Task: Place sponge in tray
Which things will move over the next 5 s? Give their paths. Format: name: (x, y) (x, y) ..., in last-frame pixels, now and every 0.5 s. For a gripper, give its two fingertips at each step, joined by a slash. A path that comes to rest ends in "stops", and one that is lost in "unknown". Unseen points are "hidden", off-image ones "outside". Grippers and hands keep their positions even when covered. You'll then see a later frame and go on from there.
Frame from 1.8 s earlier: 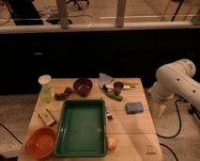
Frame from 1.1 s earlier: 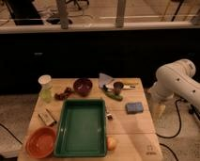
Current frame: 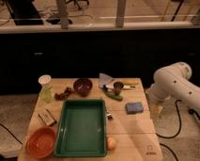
robot's right gripper: (153, 117)/(147, 95) (149, 117)/(144, 96) (147, 116)/(141, 95) (144, 115)/(138, 95) (144, 115)/(137, 96) (143, 116)/(136, 97) (144, 117)/(136, 98) (144, 118)/(135, 100) (144, 119)/(135, 101) stops

